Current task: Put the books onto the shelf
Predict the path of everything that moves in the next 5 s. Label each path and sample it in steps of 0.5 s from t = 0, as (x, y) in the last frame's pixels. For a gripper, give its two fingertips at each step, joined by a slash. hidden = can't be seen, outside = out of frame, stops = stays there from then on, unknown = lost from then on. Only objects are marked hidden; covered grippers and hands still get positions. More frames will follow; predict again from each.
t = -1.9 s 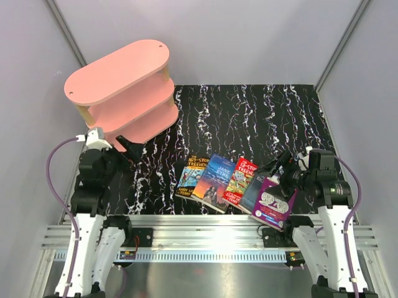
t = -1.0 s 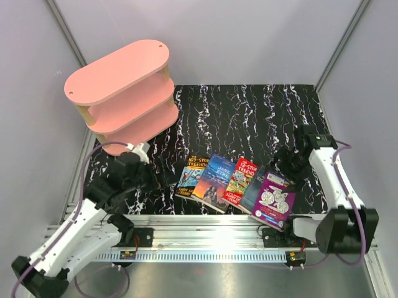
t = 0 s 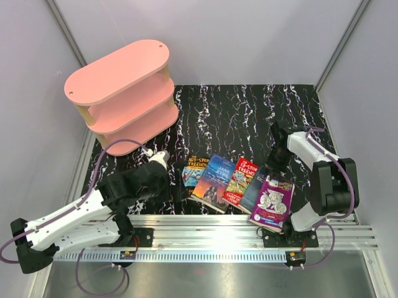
purple paperback book: (272, 203) (247, 196) (232, 191) (223, 184) (189, 141) (130, 66) (99, 59) (97, 65) (99, 68) (101, 70) (102, 71)
robot's left gripper: (168, 195)/(188, 195) (175, 191)/(196, 192) (209, 185)/(228, 190) (220, 185)/(225, 186) (197, 146)/(202, 147) (121, 57)/(126, 54) (100, 64)/(102, 60) (93, 69)/(96, 65) (94, 77)/(104, 62) (74, 87)/(88, 67) (127, 92)/(148, 78)
robot's right gripper: (267, 180)/(269, 180) (251, 173)/(251, 174) (235, 160)/(235, 161) (232, 157)/(235, 159) (237, 124)/(254, 139) (238, 146)/(254, 162) (236, 148)/(253, 162) (231, 146)/(248, 160) (230, 148)/(248, 160) (230, 151)/(247, 164) (237, 166)/(258, 176)

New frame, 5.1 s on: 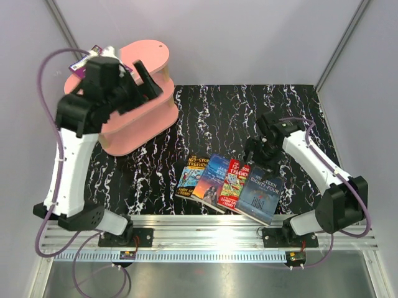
red 13-Storey Treehouse book: (238, 185) (238, 185) (236, 185) (233, 185) (230, 185) (229, 185) (229, 185) (229, 186) (229, 187) (222, 164) (193, 96)
robot's left gripper: (138, 102)/(160, 90) (176, 154)/(199, 152) (168, 160)/(191, 158) (169, 161)/(192, 159) (175, 165)/(197, 164) (192, 166)/(213, 166) (206, 181)/(226, 184) (216, 180)/(234, 182) (214, 179)/(232, 181) (222, 180)/(225, 181) (183, 78)/(186, 77)
robot's right gripper: (240, 170)/(261, 180) (245, 191)/(266, 199) (236, 178)/(255, 187) (251, 190)/(252, 190) (243, 185)/(243, 185) (221, 151)/(240, 159) (234, 173)/(254, 179) (234, 181)/(253, 187) (241, 191)/(241, 191) (241, 189)/(243, 190) (243, 143)/(265, 153)

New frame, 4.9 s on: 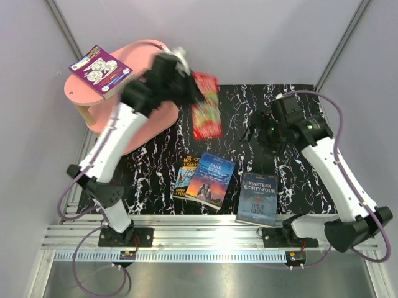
red 13-Storey Treehouse book: (206, 106) (111, 35) (101, 54) (108, 69) (111, 70) (111, 70) (109, 70) (109, 70) (107, 70) stops
robot's left gripper: (201, 101)/(204, 100) (104, 32)/(106, 30) (94, 54)/(95, 51) (87, 74)/(95, 60) (84, 73)/(95, 53) (70, 91)/(83, 69) (79, 105)/(88, 90) (80, 102)/(87, 89) (81, 101)/(88, 90) (84, 102)/(92, 91) (84, 109)/(96, 91)
robot's right gripper: (241, 142)/(262, 152) (249, 166)/(270, 176) (249, 167)/(271, 176) (246, 166)/(268, 175) (244, 167)/(265, 176) (211, 86)/(211, 86) (167, 69)/(167, 69) (164, 57)/(164, 57) (148, 67)/(148, 67) (141, 76)/(141, 76) (139, 80)/(139, 80)

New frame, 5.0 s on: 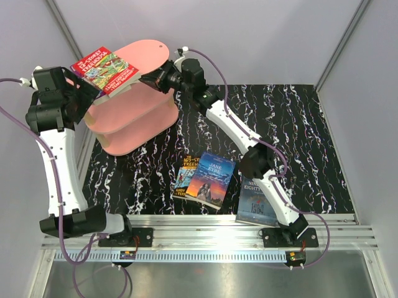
red 13-Storey Treehouse book: (106, 71) (104, 72) (104, 72) (103, 72) (102, 72) (99, 74) stops
blue and orange Jane Eyre book: (210, 180) (210, 180) (210, 180) (210, 180) (210, 180) (210, 180) (210, 180) (210, 180) (210, 181) (211, 181) (208, 156)
robot's left gripper: (84, 109)/(96, 91) (68, 114)/(78, 94) (72, 119)/(82, 99) (73, 118)/(83, 99) (71, 122)/(82, 103) (63, 132)/(78, 110) (86, 135)/(102, 115) (164, 161)/(184, 156) (184, 169)/(203, 169) (200, 174)/(215, 173) (201, 180)/(204, 180)
robot's right gripper: (139, 80)/(139, 80) (136, 85)/(136, 85) (155, 65)/(155, 65) (140, 75)/(140, 75) (135, 79)/(135, 79) (127, 87)/(127, 87) (197, 68)/(212, 81) (222, 162)/(241, 172) (217, 176)/(234, 186) (214, 179)/(228, 189) (215, 187)/(219, 190)

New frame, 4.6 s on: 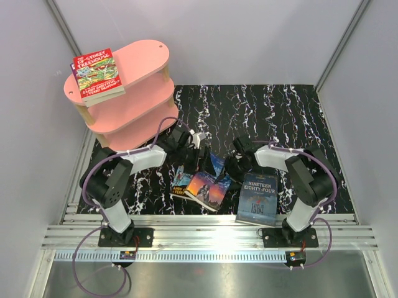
blue and orange Jane Eyre book: (211, 181) (207, 147) (194, 106) (122, 46) (83, 41) (85, 58) (85, 71) (83, 73) (84, 62) (93, 63) (99, 64)
robot's left gripper: (203, 176)/(216, 175) (199, 181)/(203, 181) (193, 107)/(196, 106) (120, 36)/(121, 33) (76, 44)/(75, 39) (82, 64)/(81, 56) (72, 77)/(72, 60) (71, 81)/(72, 76) (71, 67)/(72, 62) (82, 71)/(84, 54) (53, 62)/(53, 39)
robot's right gripper: (216, 183)/(224, 189) (214, 188)/(218, 190) (224, 160)/(243, 168) (237, 176)/(258, 182) (236, 176)/(257, 182) (234, 176)/(254, 181) (233, 177)/(253, 182) (232, 179)/(252, 183) (232, 180)/(252, 185) stops

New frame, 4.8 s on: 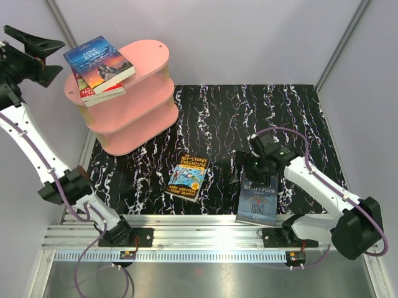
robot's left gripper: (60, 65)/(61, 42) (56, 86)/(63, 63) (67, 106)/(67, 105) (80, 96)/(80, 96) (80, 93)/(80, 93) (80, 92)/(80, 92) (81, 95)/(81, 95) (67, 120)/(80, 99) (83, 159)/(95, 136) (143, 175)/(159, 163) (159, 175)/(178, 170)
robot's right gripper: (231, 182)/(251, 186) (217, 141)/(219, 142) (165, 61)/(165, 61) (158, 55)/(158, 55) (136, 64)/(136, 64) (130, 71)/(130, 71) (127, 76)/(127, 76) (166, 64)/(176, 78) (198, 128)/(211, 139) (211, 173)/(228, 184) (200, 173)/(215, 184)

